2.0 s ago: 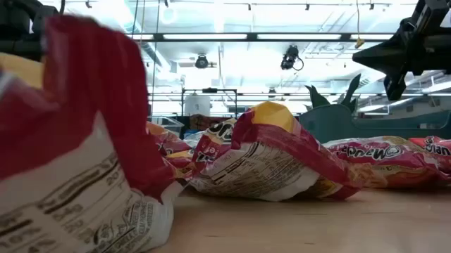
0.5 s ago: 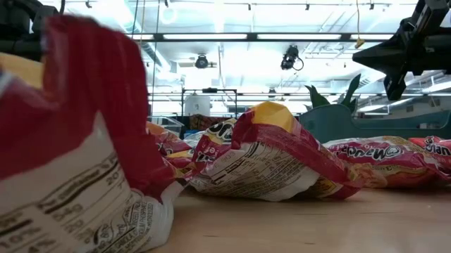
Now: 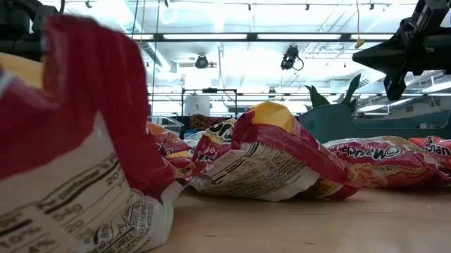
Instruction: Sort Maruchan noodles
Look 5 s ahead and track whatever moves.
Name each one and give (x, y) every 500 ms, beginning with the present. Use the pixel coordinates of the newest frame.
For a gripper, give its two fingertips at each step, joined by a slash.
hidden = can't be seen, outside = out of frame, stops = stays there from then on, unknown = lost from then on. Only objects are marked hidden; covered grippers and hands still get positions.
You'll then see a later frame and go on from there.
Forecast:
robot's left gripper: (124, 80)/(121, 70) (124, 66)/(121, 54) (124, 66)/(122, 54) (124, 60)/(122, 51) (124, 64)/(122, 57) (125, 70)/(123, 62) (125, 75)/(123, 67) (125, 80)/(123, 72) (124, 82)/(124, 74) (124, 84)/(124, 77) (123, 74)/(125, 68)
robot's right gripper: (352, 57)/(351, 59) (351, 50)/(351, 52) (354, 32)/(353, 34) (355, 30)/(354, 32) (358, 19)/(357, 20) outside outside outside (248, 34)/(248, 35) (255, 82)/(256, 88) (305, 122)/(303, 124)

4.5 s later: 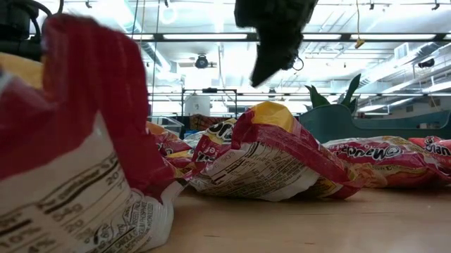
blue and white noodle packet: (206, 141) (206, 141) (206, 141) (206, 141) (206, 141) (205, 138) (212, 119) (254, 88) (295, 112) hidden hidden
robot's left gripper: (124, 84)/(124, 77) (123, 74)/(125, 68) (124, 76)/(125, 69) (124, 86)/(123, 77) (124, 88)/(123, 79) stops
robot's right gripper: (255, 82)/(256, 88) (305, 122)/(303, 124) (238, 125)/(243, 127) (228, 122)/(228, 121) (231, 147)/(230, 143) (230, 146)/(230, 146) (217, 101)/(217, 101) (270, 67)/(270, 67) (303, 60)/(303, 60) (292, 77)/(294, 77) (239, 113)/(243, 112)

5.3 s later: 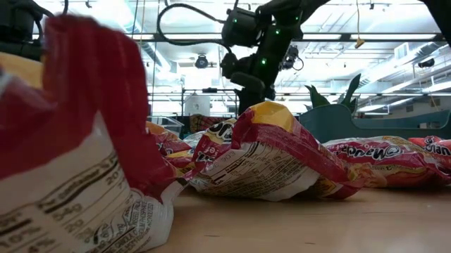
blue and white noodle packet: hidden hidden hidden (292, 80) (322, 73) (335, 107) hidden hidden hidden hidden hidden
blue and white noodle packet: (216, 148) (216, 148) (216, 148) (216, 148) (216, 148) (216, 148) (216, 148) (216, 148) (216, 148) (227, 132) (248, 110)
robot's left gripper: (125, 90)/(125, 83) (125, 91)/(125, 83) (125, 91)/(125, 83) (125, 90)/(125, 83) (125, 90)/(125, 83) (125, 90)/(125, 83) (125, 87)/(126, 81) (125, 68)/(126, 62) (126, 78)/(126, 72) stops
robot's right gripper: (238, 127)/(242, 127) (248, 130)/(248, 130) (257, 90)/(257, 90) (286, 39)/(286, 39) (322, 36)/(322, 36) (328, 77)/(329, 76) (325, 81)/(328, 81) (250, 66)/(252, 70) (219, 111)/(219, 114) (241, 133)/(240, 134) (254, 81)/(254, 81)

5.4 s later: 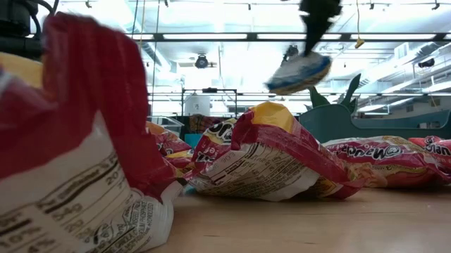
blue and white noodle packet: (300, 73) (350, 89) (348, 117) (347, 128) stops
robot's right gripper: (308, 57)/(308, 56) (350, 75)/(350, 74) (328, 99)/(329, 99) (276, 56)/(280, 60) (220, 6)/(224, 14) (158, 28)/(162, 37) (136, 105)/(138, 110) (161, 156)/(160, 151) (167, 165)/(167, 164) (173, 123)/(173, 123) (177, 127)/(176, 126)

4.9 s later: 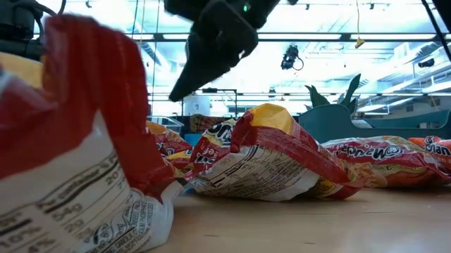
red and yellow beef noodle packet: (266, 157) (266, 157) (266, 157) (266, 157) (262, 157) (257, 157) (252, 156) stops
robot's right gripper: (173, 104)/(173, 104) (177, 157)/(176, 154) (171, 151)/(169, 147) (189, 174)/(188, 170) (184, 151)/(184, 151) (177, 134)/(177, 133) (167, 152)/(171, 151) (155, 147)/(161, 148) (154, 143)/(161, 147) (145, 158)/(152, 159) (151, 159)/(152, 159)

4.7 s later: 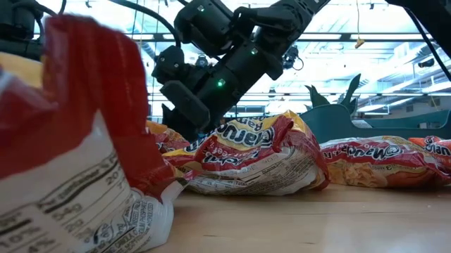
blue and yellow noodle packet: hidden hidden (178, 127) (236, 80) (310, 68) (346, 99) (352, 111) stops
robot's left gripper: (127, 89)/(128, 83) (127, 89)/(128, 83) (127, 89)/(128, 83) (127, 89)/(128, 83) (127, 89)/(128, 84) (127, 90)/(128, 84) (126, 72)/(121, 64) (126, 78)/(121, 69) (128, 83)/(126, 74) (127, 86)/(128, 78) (127, 86)/(128, 79)
robot's right gripper: (147, 159)/(153, 159) (151, 158)/(152, 158) (173, 100)/(173, 100) (243, 51)/(243, 51) (319, 41)/(319, 41) (347, 91)/(348, 90) (350, 86)/(354, 83) (338, 74)/(342, 74) (320, 86)/(315, 90) (421, 138)/(405, 142) (427, 157)/(411, 158)

